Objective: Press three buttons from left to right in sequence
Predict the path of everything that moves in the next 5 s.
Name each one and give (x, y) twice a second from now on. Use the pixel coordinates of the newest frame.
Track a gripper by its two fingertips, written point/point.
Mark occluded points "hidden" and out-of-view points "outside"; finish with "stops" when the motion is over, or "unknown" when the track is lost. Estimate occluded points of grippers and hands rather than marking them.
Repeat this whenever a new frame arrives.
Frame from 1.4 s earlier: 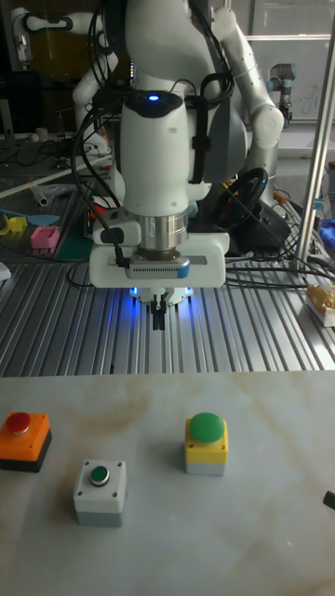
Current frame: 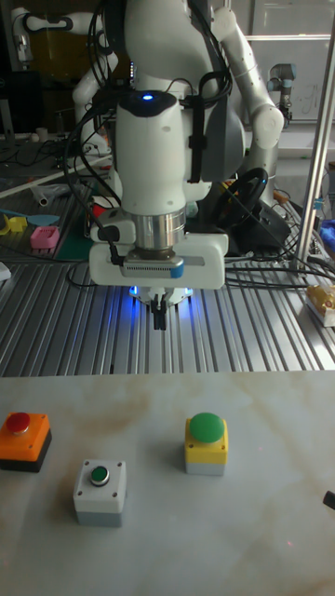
robot gripper: (157, 328)/(163, 329) (152, 331)/(157, 331) (146, 333)/(152, 334) (139, 336)/(145, 336) (132, 338)/(138, 338) (125, 340)/(131, 340) (116, 343)/(121, 343) (106, 346)/(112, 346) (96, 350)/(102, 350) (86, 354)/(92, 354) (76, 358)/(82, 358)

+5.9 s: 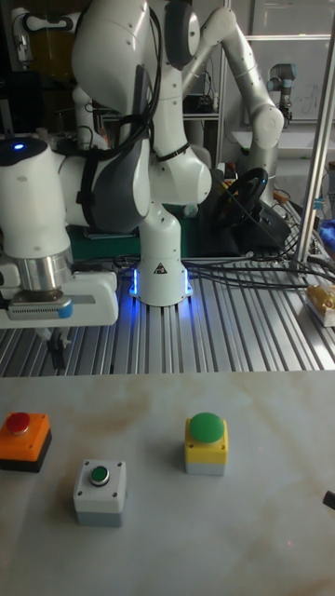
robot gripper: (57, 368)/(62, 368) (55, 370)/(61, 370) (53, 372)/(59, 372) (52, 374)/(58, 374) (52, 376)/(58, 376) (53, 377)/(58, 378) (53, 378)/(59, 379) (53, 378)/(59, 379) (52, 377)/(58, 378) (52, 377)/(58, 378) (50, 380)/(55, 381)

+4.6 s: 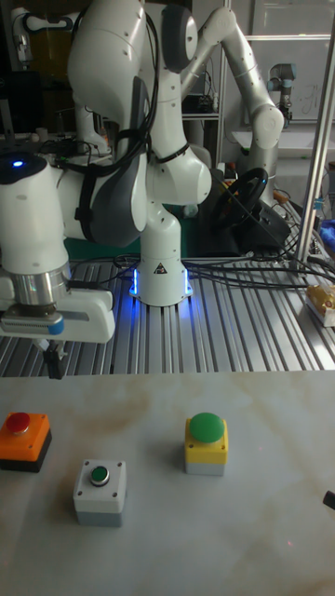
robot gripper: (52, 377)/(58, 378) (49, 381)/(55, 382) (45, 385)/(51, 386) (37, 392)/(42, 393) (24, 401)/(30, 402) (14, 406)/(19, 408) (6, 408)/(11, 409) (1, 410)/(5, 411) (4, 413)/(9, 414) (7, 416)/(12, 417) (7, 417)/(13, 418)

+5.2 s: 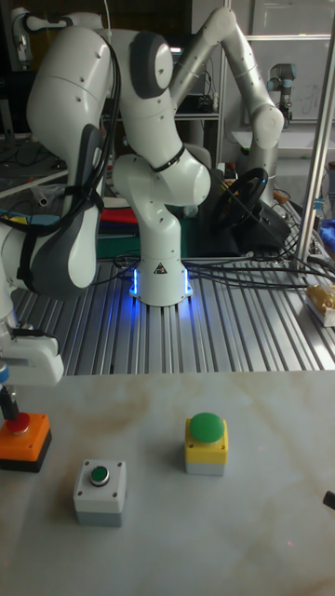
robot gripper: (7, 418)/(13, 419) (9, 419)/(15, 420) (12, 420)/(17, 421) (13, 420)/(18, 422) (14, 421)/(19, 422) (14, 422)/(19, 423) (13, 423)/(18, 424) (12, 424)/(17, 426) (11, 424)/(17, 425) (12, 420)/(18, 421) (13, 419)/(23, 421)

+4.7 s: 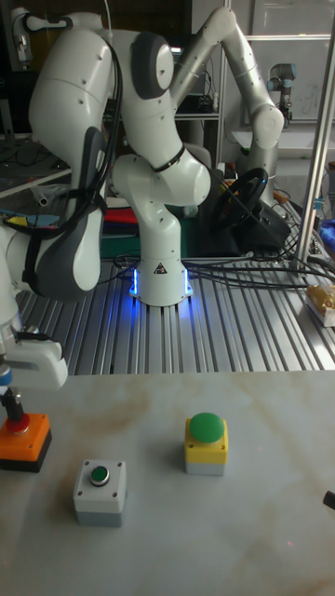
robot gripper: (12, 419)/(18, 421) (14, 419)/(27, 422) (15, 419)/(36, 423) (17, 418)/(46, 425) (19, 418)/(55, 426) (20, 418)/(64, 428) (22, 418)/(74, 429) (26, 423)/(81, 435) (34, 436)/(91, 449) (39, 444)/(97, 457) (38, 446)/(96, 459)

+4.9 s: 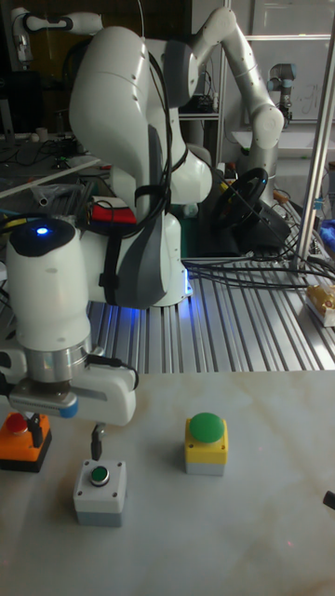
robot gripper: (38, 446)/(96, 459) (38, 446)/(96, 459) (38, 445)/(95, 459) (38, 443)/(96, 459) (38, 443)/(96, 459) (39, 444)/(96, 460) (41, 447)/(98, 463) (41, 452)/(98, 467) (41, 457)/(97, 471) (41, 459)/(98, 474) (41, 462)/(98, 477)

